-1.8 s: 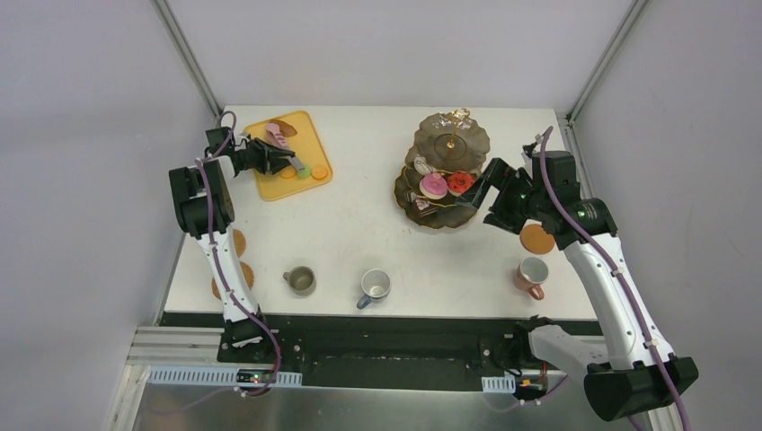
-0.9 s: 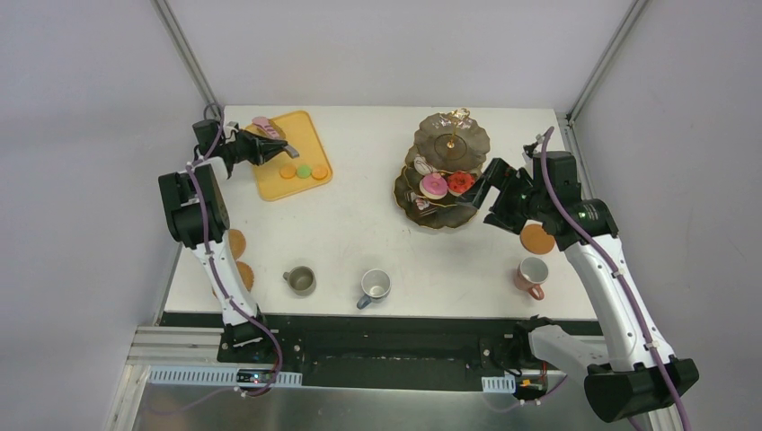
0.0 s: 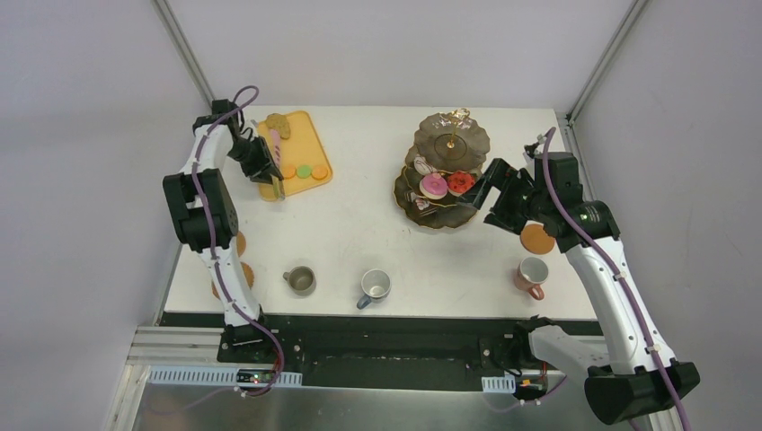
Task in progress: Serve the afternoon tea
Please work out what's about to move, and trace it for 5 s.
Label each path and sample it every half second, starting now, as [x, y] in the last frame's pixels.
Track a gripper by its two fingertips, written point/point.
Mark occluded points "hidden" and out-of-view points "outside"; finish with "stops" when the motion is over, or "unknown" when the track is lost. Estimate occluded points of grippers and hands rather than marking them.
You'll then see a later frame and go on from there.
pink-tipped metal tongs: [277, 164] [282, 164] [287, 164] [291, 164] [294, 166] [297, 166] [307, 171] stops
robot's left gripper: [277, 181]/[282, 178] [275, 182]/[282, 180] [281, 176]/[291, 174] [279, 180]/[293, 177] [280, 187]/[295, 183] [286, 178]/[298, 175] [302, 180]/[305, 180] [300, 176]/[322, 177] [294, 178]/[310, 179] [298, 186]/[315, 186] [303, 187]/[310, 188]

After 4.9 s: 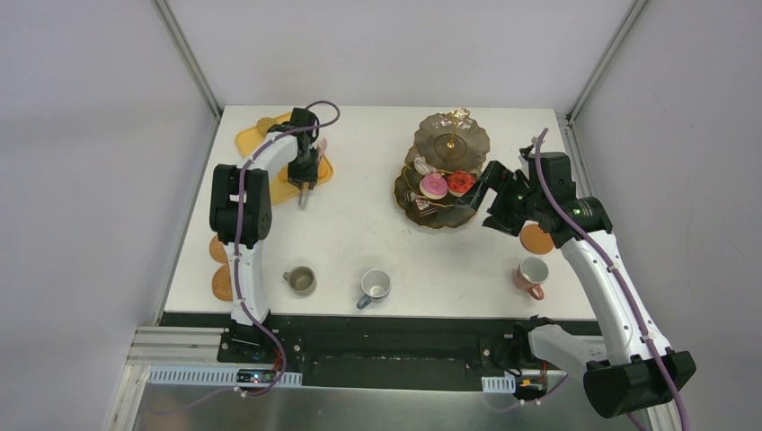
pink-tipped metal tongs: [311, 173] [296, 168] [278, 164] [262, 164] [263, 159] [266, 155] [270, 152] [273, 150] [272, 149] [270, 152] [264, 166]
robot's left gripper: [303, 187]/[310, 188] [294, 176]/[300, 177] [274, 181]/[282, 180] [259, 180]/[264, 175] [263, 174]/[266, 168] [267, 169]/[269, 164] [278, 162]/[280, 157] [282, 162]/[284, 158] [285, 161]/[286, 157] [280, 164]/[283, 161] [266, 185]/[270, 184]

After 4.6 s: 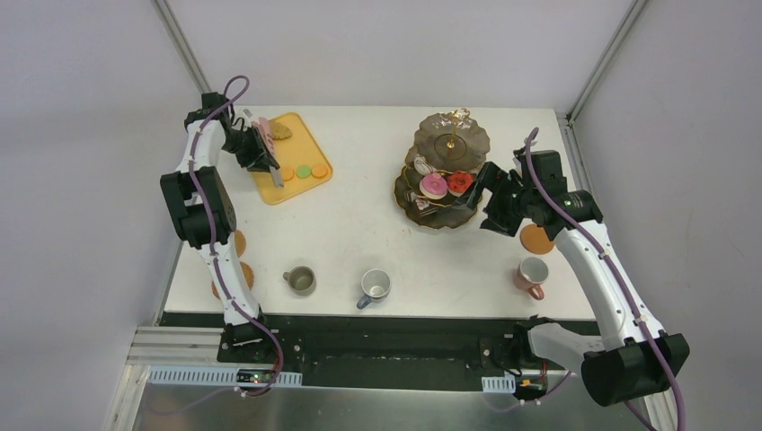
pink-tipped metal tongs: [269, 152] [262, 170] [258, 180] [265, 182] [264, 181] [263, 178] [263, 172] [262, 166] [264, 155] [276, 142] [281, 142]
robot's left gripper: [276, 169]/[279, 167] [264, 191]/[268, 190] [255, 189]/[267, 188] [254, 203]/[274, 201] [259, 200]/[269, 198] [261, 191]/[268, 191] [264, 195]/[270, 194] [272, 183]/[275, 181] [284, 161]/[284, 156] [289, 151]/[287, 145] [303, 151]/[302, 146]

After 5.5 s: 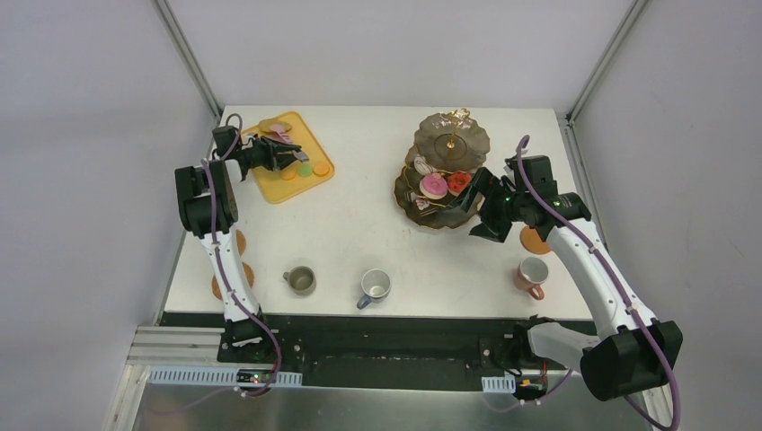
pink-tipped metal tongs: [286, 144] [286, 145] [282, 143] [271, 157] [258, 174] [257, 177] [260, 174] [263, 171] [265, 170] [267, 160] [270, 147]
robot's left gripper: [301, 152]/[301, 146] [301, 149]/[300, 145] [298, 150]/[297, 146] [288, 154]/[289, 151] [256, 202]/[260, 202] [252, 187]/[260, 186] [254, 191]/[268, 190] [251, 188]/[266, 186] [254, 180]/[267, 178] [258, 183]/[266, 182] [258, 151]/[265, 149]
robot's right gripper: [447, 210]/[471, 228] [447, 211]/[471, 229] [447, 211]/[471, 229] [447, 212]/[472, 230] [446, 219]/[470, 237] [444, 220]/[468, 239] [443, 222]/[467, 240] [440, 223]/[464, 241] stops

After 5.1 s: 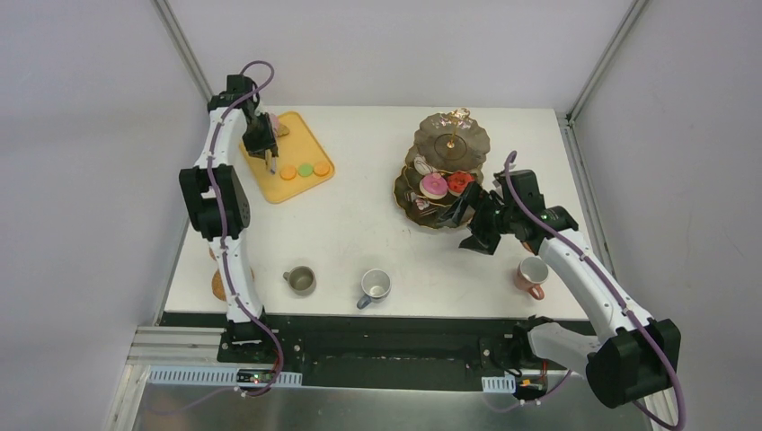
robot's left gripper: [269, 158]/[275, 156] [278, 163]/[281, 157] [282, 143]/[281, 135] [271, 136]/[269, 129] [271, 148]/[270, 139] [274, 154]/[275, 147] [277, 151]/[277, 145] [286, 153]/[287, 148] [287, 151]/[287, 147] [285, 148]/[285, 144] [265, 180]/[269, 178]
robot's right gripper: [437, 224]/[460, 241] [435, 222]/[459, 240] [435, 217]/[459, 236] [435, 210]/[458, 230] [435, 208]/[458, 228] [434, 209]/[457, 229] [433, 207]/[456, 227] [434, 206]/[457, 225] [436, 205]/[458, 225] [438, 205]/[461, 224] [440, 208]/[465, 226]

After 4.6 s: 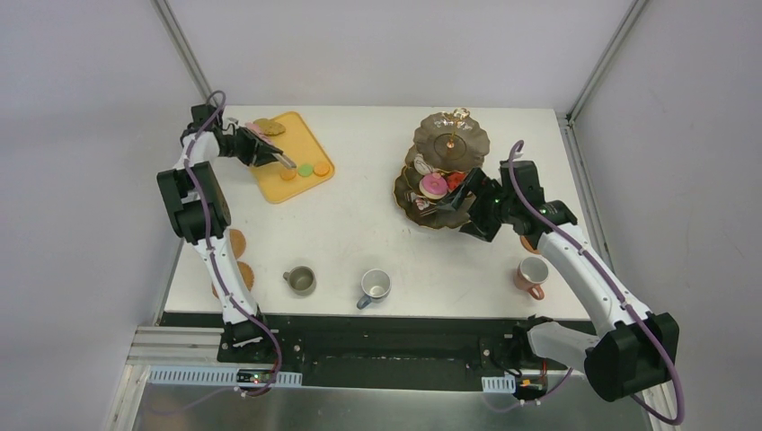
pink-tipped metal tongs: [270, 145] [264, 158] [266, 161] [269, 161] [270, 161] [270, 160] [265, 157] [258, 153] [274, 144] [285, 134] [293, 136]
robot's left gripper: [281, 155]/[282, 151] [264, 184]/[268, 182] [259, 182]/[266, 180] [269, 178]/[276, 177] [267, 175]/[277, 173] [268, 174]/[277, 173] [274, 173]/[279, 171] [265, 162]/[267, 157] [279, 157]/[279, 150] [299, 140]/[297, 133] [302, 139]/[299, 133]
robot's right gripper: [438, 206]/[462, 225] [440, 212]/[465, 229] [442, 217]/[466, 233] [443, 226]/[467, 242] [443, 226]/[467, 242] [442, 227]/[467, 244] [442, 228]/[467, 244] [441, 229]/[466, 246] [442, 229]/[467, 245] [444, 227]/[470, 244] [445, 223]/[470, 241]

